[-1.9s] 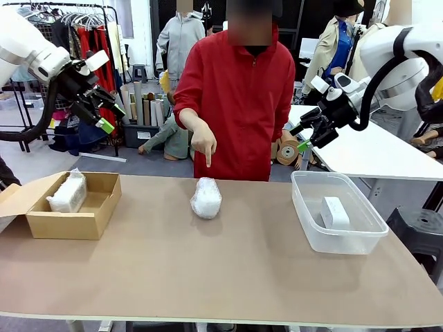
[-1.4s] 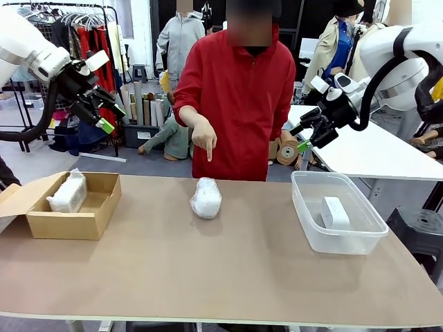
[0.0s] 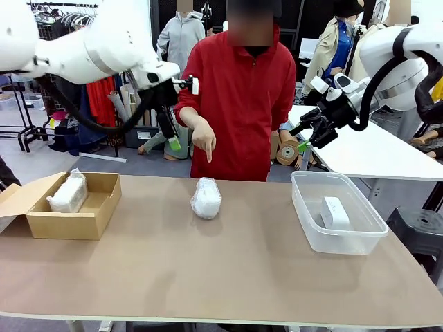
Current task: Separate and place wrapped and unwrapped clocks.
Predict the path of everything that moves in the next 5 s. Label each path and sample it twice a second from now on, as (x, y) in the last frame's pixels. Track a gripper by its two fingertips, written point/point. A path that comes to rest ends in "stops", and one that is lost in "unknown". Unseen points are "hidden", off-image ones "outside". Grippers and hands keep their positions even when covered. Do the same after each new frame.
robot's left gripper: (176, 147)/(176, 136) (185, 159)/(179, 149) (187, 158)/(179, 148) (200, 164)/(178, 156) (220, 175)/(194, 170) (220, 174)/(194, 169) (225, 183)/(198, 179) (224, 193)/(198, 189) (222, 195)/(197, 192) (216, 198)/(200, 196) (213, 196)/(199, 193)

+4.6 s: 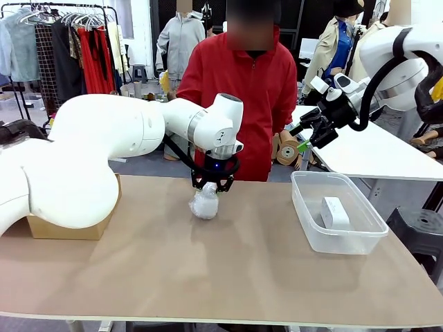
bubble-wrapped white clock: (206, 200) (202, 194) (192, 163) (186, 129) (185, 109) (186, 107) (186, 107) (186, 107) (186, 107) (165, 110) (121, 135)
robot's left gripper: (216, 199)/(201, 196) (212, 192)/(198, 190) (203, 161)/(187, 157) (197, 124)/(181, 119) (198, 102)/(182, 98) (199, 103)/(182, 99) (199, 103)/(182, 99) (199, 103)/(182, 99) (199, 103)/(182, 99) (185, 103)/(168, 98) (134, 132)/(115, 128)

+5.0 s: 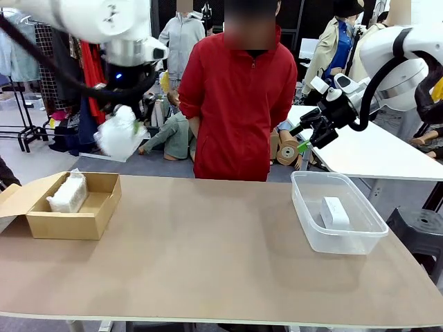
bubble-wrapped white clock: (121, 135) (77, 180) (76, 186) (76, 191) (76, 197) (72, 193) (80, 186) (88, 189) (90, 196) (89, 199) (88, 201)
robot's left gripper: (134, 132)/(115, 128) (94, 174)/(72, 170) (91, 181)/(70, 177) (92, 181)/(71, 177) (88, 194)/(69, 187) (85, 191)/(67, 185) (90, 182)/(73, 177) (98, 186)/(81, 182) (104, 194)/(88, 192) (101, 199)/(84, 196) (99, 201)/(83, 198)

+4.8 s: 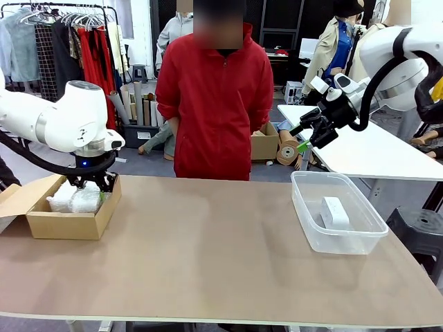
robot's left gripper: (100, 200)/(83, 197) (97, 201)/(81, 198) (98, 200)/(74, 195) (97, 192)/(67, 187) (95, 188)/(64, 183) (95, 189)/(64, 184) (95, 189)/(64, 184) (95, 189)/(64, 184) (108, 180)/(81, 176) (120, 160)/(100, 159) (127, 150)/(117, 145)

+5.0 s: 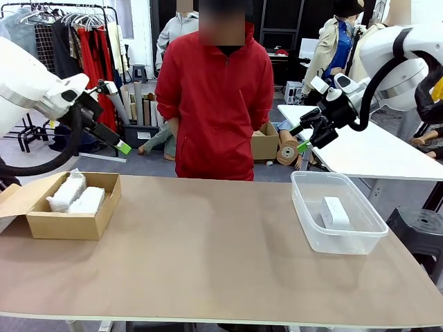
robot's left gripper: (127, 150)/(117, 145) (124, 145)/(118, 133) (126, 148)/(121, 135) (123, 160)/(127, 142) (119, 162)/(126, 145) (117, 160)/(124, 144) (112, 152)/(119, 138) stops

